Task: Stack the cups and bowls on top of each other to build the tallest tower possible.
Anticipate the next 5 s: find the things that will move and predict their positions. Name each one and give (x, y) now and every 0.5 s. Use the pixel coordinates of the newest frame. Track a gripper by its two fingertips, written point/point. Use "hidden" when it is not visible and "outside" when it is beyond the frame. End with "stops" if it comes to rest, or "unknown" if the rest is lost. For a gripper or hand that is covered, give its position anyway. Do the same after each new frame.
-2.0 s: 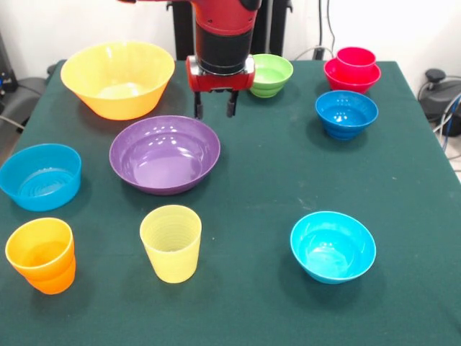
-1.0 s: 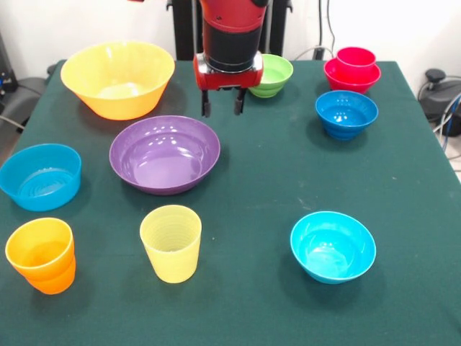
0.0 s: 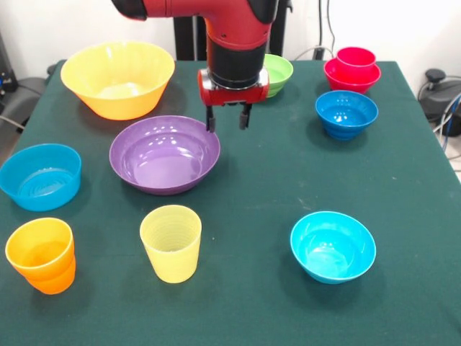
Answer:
wide purple bowl: (165, 155) (168, 145) (171, 140) stops
gripper: (241, 127)/(217, 129) (250, 142)/(226, 145) (251, 147)/(227, 150) (245, 144)/(220, 146) (248, 145)/(223, 147) (244, 145)/(219, 147) (245, 145)/(219, 148) (242, 146)/(217, 149) stops

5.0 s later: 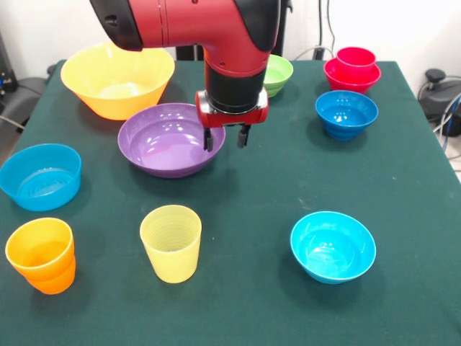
wide purple bowl: (171, 140) (171, 140) (172, 140) (174, 141) (175, 141) (174, 141) (175, 142) (185, 147) (205, 148) (231, 138) (251, 124)
gripper: (240, 147)/(215, 150) (238, 150)/(215, 152) (239, 150)/(217, 153) (228, 151)/(224, 151) (228, 151)/(223, 151) (227, 150)/(222, 151) (226, 147)/(223, 147) (235, 142)/(235, 142) (249, 135)/(249, 135) (277, 120)/(277, 120) (294, 102)/(294, 102)

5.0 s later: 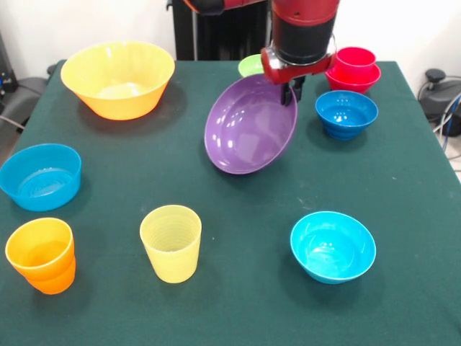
wide purple bowl: (251, 124) (267, 118) (277, 107) (289, 91) (317, 71) (350, 58) (355, 52) (350, 51) (354, 48) (366, 43) (384, 41)
gripper: (294, 102)/(294, 102) (309, 95)/(309, 95) (320, 83)/(320, 83) (330, 69)/(330, 69) (360, 46)/(360, 46) (388, 32)/(388, 32) (396, 26)/(396, 26) (387, 27)/(387, 27) (389, 25)/(389, 25) (405, 18)/(405, 18) (421, 14)/(421, 14)

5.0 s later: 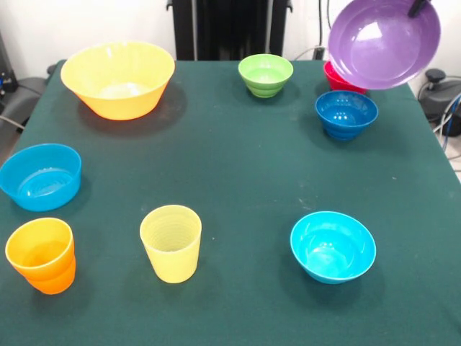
wide purple bowl: (384, 41) (370, 55) (338, 105) (299, 161) stops
small dark blue bowl: (346, 115) (346, 115) hidden (351, 108) (329, 108) (333, 112) stops
gripper: (420, 14)/(420, 14) (411, 23)/(411, 23) (391, 51)/(371, 56) (330, 94)/(304, 99) (316, 99)/(290, 103) (356, 102)/(333, 108) (402, 115)/(382, 123) (402, 123)/(384, 132) (402, 124)/(384, 133) stops

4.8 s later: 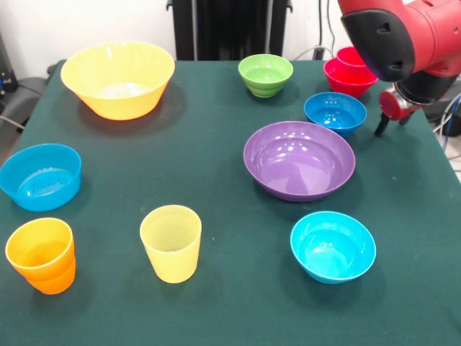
gripper: (402, 126)/(385, 134) (404, 128)/(386, 135) (405, 130)/(387, 136) (405, 131)/(387, 137) (406, 131)/(387, 137) (406, 133)/(387, 138) (407, 133)/(388, 139) (408, 135)/(390, 140) (410, 135)/(391, 141) (410, 136)/(391, 142) (413, 139)/(395, 145)

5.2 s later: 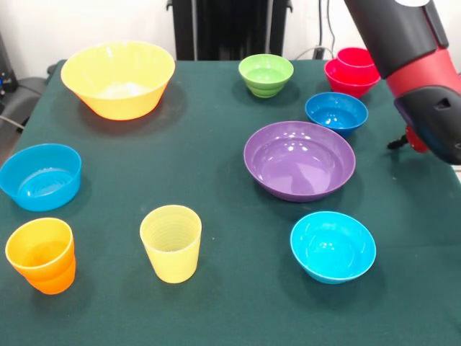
gripper: (419, 144)/(400, 150) (456, 173)/(435, 179) outside/(451, 194) outside/(451, 216) (456, 227)/(434, 237) (434, 205)/(414, 215) (429, 194)/(411, 204) (429, 193)/(410, 204) (429, 196)/(410, 207) (430, 197)/(410, 207) (427, 195)/(407, 205)

